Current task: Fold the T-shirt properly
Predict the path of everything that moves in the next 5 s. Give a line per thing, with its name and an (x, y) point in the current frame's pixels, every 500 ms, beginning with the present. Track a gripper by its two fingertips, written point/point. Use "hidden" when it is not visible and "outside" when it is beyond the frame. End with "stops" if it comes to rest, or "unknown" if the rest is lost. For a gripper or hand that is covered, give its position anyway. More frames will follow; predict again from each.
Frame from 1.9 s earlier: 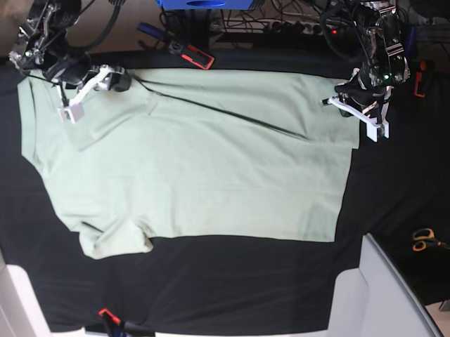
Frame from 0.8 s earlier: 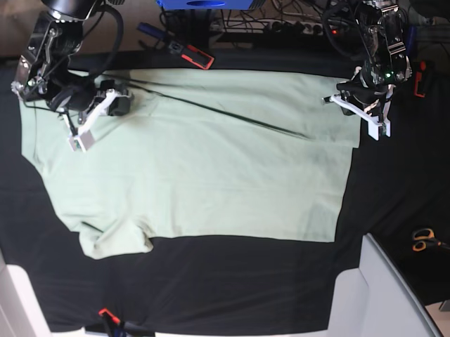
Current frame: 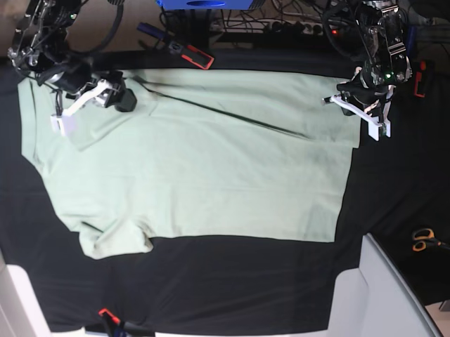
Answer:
robot's left gripper: (345, 105)/(345, 105) (347, 105)/(346, 105) (348, 104)/(347, 105) (348, 104)/(347, 104) (348, 104)/(348, 104) (348, 104)/(348, 104) (348, 104)/(348, 104) (348, 104)/(348, 104) (348, 104)/(348, 104) (357, 127)/(356, 127) (369, 175)/(368, 175)
robot's right gripper: (133, 105)/(115, 100) (135, 88)/(119, 83) (133, 88)/(117, 83) (136, 89)/(126, 85) (133, 103)/(133, 103) (125, 136)/(124, 135) (126, 150)/(126, 149) (141, 156)/(140, 156) (147, 165)/(125, 163) (71, 186)/(50, 183) (68, 215)/(47, 211)

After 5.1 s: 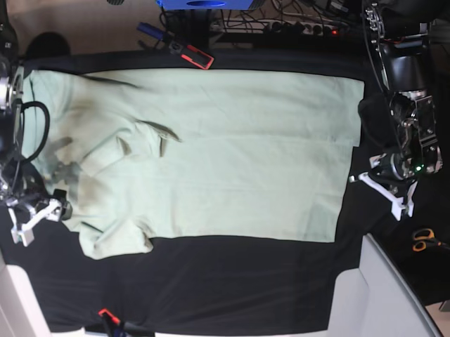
robot's left gripper: (374, 173)/(373, 174) (381, 158)/(380, 159) (373, 156)/(372, 156) (383, 101)/(372, 107) (367, 61)/(357, 68) (375, 78)/(365, 84) (356, 101)/(343, 105) (351, 101)/(350, 101) stops
robot's right gripper: (69, 212)/(49, 207) (70, 205)/(46, 199) (72, 212)/(49, 208) (12, 149)/outside (26, 88)/(14, 68) (24, 85)/(6, 70) (51, 84)/(27, 76) (59, 85)/(35, 78) (61, 80)/(48, 77) (53, 87)/(30, 82) (53, 83)/(33, 78)

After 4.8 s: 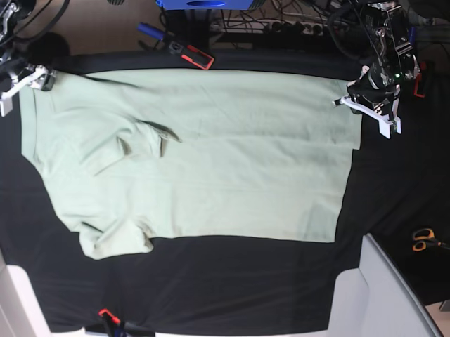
robot's left gripper: (351, 100)/(351, 101) (351, 100)/(351, 100) (351, 100)/(350, 100) (351, 100)/(351, 100) (350, 99)/(350, 100) (350, 100)/(350, 100) (351, 100)/(350, 100) (351, 100)/(350, 100) (351, 100)/(350, 100) (357, 84)/(357, 84) (365, 78)/(365, 78)
robot's right gripper: (52, 84)/(31, 79) (56, 80)/(37, 75) (49, 83)/(42, 81) (44, 93)/(42, 93) (59, 83)/(43, 80) (52, 82)/(52, 82) (44, 94)/(43, 93) (41, 95)/(40, 94) (36, 108)/(22, 102) (34, 80)/(20, 72) (47, 72)/(29, 59)

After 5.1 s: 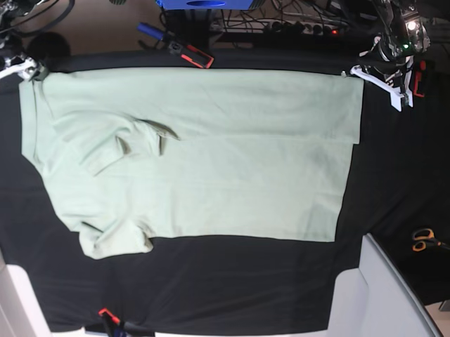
robot's right gripper: (44, 74)/(25, 60) (35, 75)/(15, 63) (36, 85)/(15, 72) (48, 109)/(26, 100) (47, 137)/(37, 126) (47, 143)/(36, 133) (18, 154)/outside (27, 99)/(22, 81) (22, 89)/(20, 70) (34, 87)/(34, 68) (41, 100)/(40, 83)

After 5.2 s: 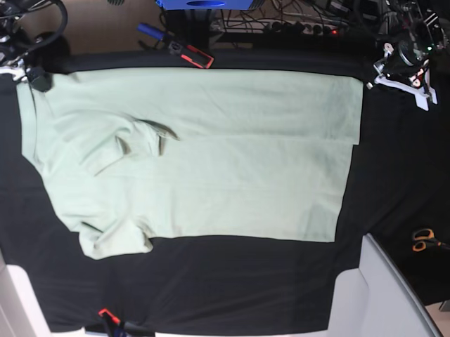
light green T-shirt: (188, 154) (188, 154) (188, 154) (188, 154) (188, 154) (188, 154) (188, 154) (187, 152) (187, 148) (187, 145) (187, 145)
robot's left gripper: (386, 79)/(377, 84) (375, 55)/(352, 68) (371, 61)/(346, 74) (374, 79)/(349, 92) (368, 75)/(345, 90) (354, 90)/(331, 104) (335, 90)/(334, 91) (335, 80)/(334, 81) (342, 75)/(341, 76) stops
robot's right gripper: (48, 88)/(48, 81) (52, 86)/(52, 85) (52, 86)/(52, 85) (52, 89)/(52, 88) (52, 89)/(52, 88) (52, 89)/(52, 88) (52, 89)/(52, 88) (46, 84)/(46, 83) (40, 86)/(40, 85) (44, 81)/(44, 80) (43, 74)/(43, 73)

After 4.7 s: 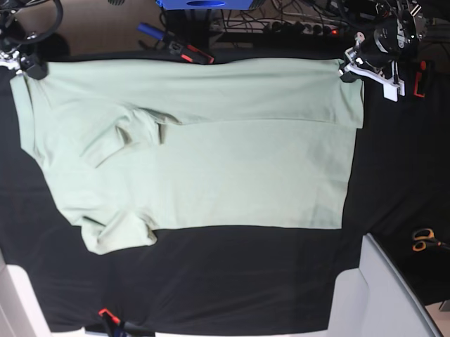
robot's left gripper: (343, 74)/(342, 74) (343, 73)/(342, 74) (369, 69)/(358, 77) (418, 97)/(407, 104) (412, 96)/(401, 103) (412, 99)/(401, 107) (412, 102)/(401, 110) (411, 101)/(400, 108) (412, 100)/(401, 107) (418, 144)/(403, 156) (377, 199)/(357, 210)
robot's right gripper: (43, 75)/(43, 74) (43, 74)/(43, 73) (38, 67)/(40, 47) outside (38, 212)/(24, 197) (52, 204)/(36, 190) (62, 217)/(45, 204) (84, 208)/(63, 200) (79, 205)/(65, 200) (73, 203)/(71, 202) (73, 202)/(72, 201)

